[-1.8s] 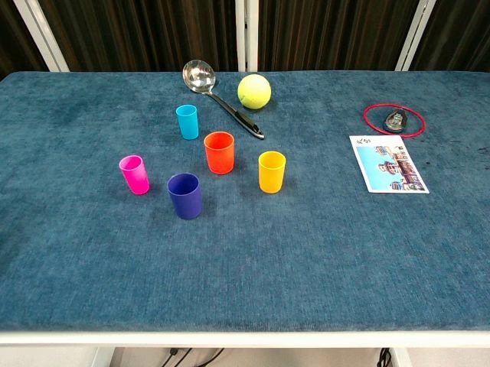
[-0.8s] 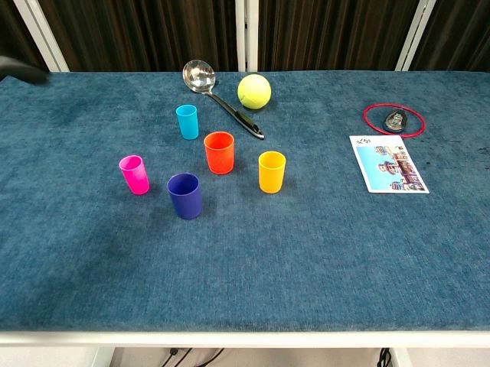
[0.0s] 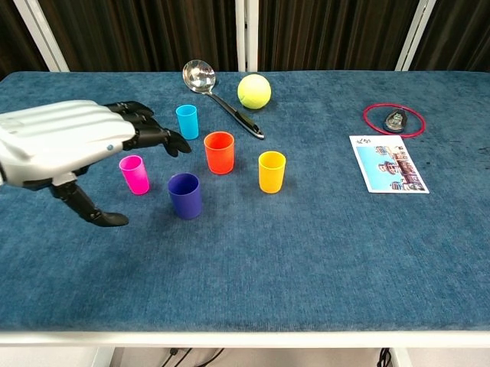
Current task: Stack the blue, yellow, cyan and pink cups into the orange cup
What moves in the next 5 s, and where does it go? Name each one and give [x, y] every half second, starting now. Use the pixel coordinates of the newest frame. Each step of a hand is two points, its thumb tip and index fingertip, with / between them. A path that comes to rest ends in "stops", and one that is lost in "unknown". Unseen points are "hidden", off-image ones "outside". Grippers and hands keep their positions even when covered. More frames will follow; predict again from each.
dark blue cup: [185, 196] [185, 196] [185, 196] [185, 196] [188, 190] [198, 121] [209, 121] [213, 125] [216, 142] hidden hidden
five-fingered robot hand: [126, 221]/[188, 151] [152, 213]/[202, 162] [164, 215]/[204, 180] [175, 209]/[206, 181] [181, 202]/[204, 177] [191, 132]/[214, 106] [204, 131]/[223, 107] [209, 136]/[226, 113] [218, 140]/[250, 99] [242, 162]/[289, 111] [257, 183]/[300, 143]

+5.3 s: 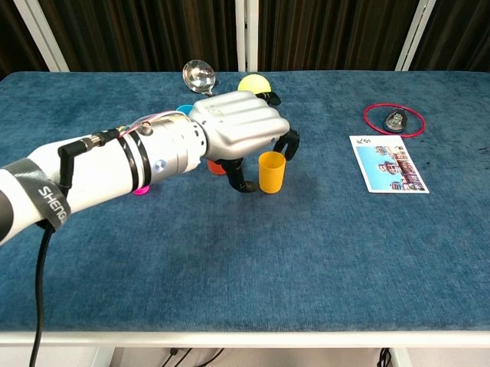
yellow cup: [271, 171] [261, 155] [252, 126] [224, 121] [213, 132] [217, 149] stops
cyan cup: [188, 122] [188, 122] [188, 122] [188, 122] [188, 122] [188, 122] [188, 122] [188, 122] [188, 121] [194, 116] [204, 109]
five-fingered robot hand: [255, 187]/[288, 158] [250, 170]/[275, 146] [243, 139]/[265, 115] [217, 132]/[237, 108] [205, 141]/[228, 117] [203, 122]/[244, 69] [181, 113]/[207, 64] [185, 124]/[204, 90] [185, 128]/[200, 103] [189, 123]/[201, 102] [200, 117]/[212, 94]

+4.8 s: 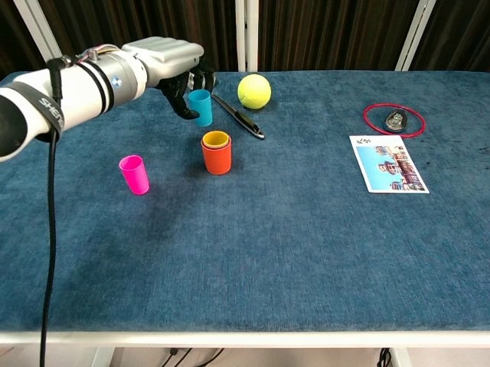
cyan cup: [201, 108] [210, 111] [215, 118] [216, 133] [217, 148] stops
pink cup: [135, 174] [135, 174] [135, 174] [135, 174] [135, 174] [135, 174] [135, 174] [135, 174] [135, 173] [142, 150] [172, 119]
five-fingered robot hand: [197, 115]/[208, 93] [205, 120]/[219, 96] [210, 127]/[226, 103] [205, 134]/[224, 106] [171, 130]/[202, 83] [103, 169]/[138, 116] [121, 188]/[153, 140] [126, 188]/[148, 157] [132, 186]/[146, 161] [143, 162]/[151, 139] [174, 130]/[180, 107]

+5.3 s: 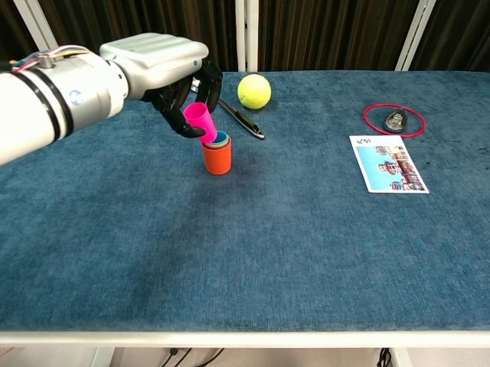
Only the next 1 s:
pink cup: [201, 122] [211, 125] [214, 139]
five-fingered robot hand: [203, 132]/[209, 112] [213, 135]/[220, 115] [188, 124]/[214, 64]

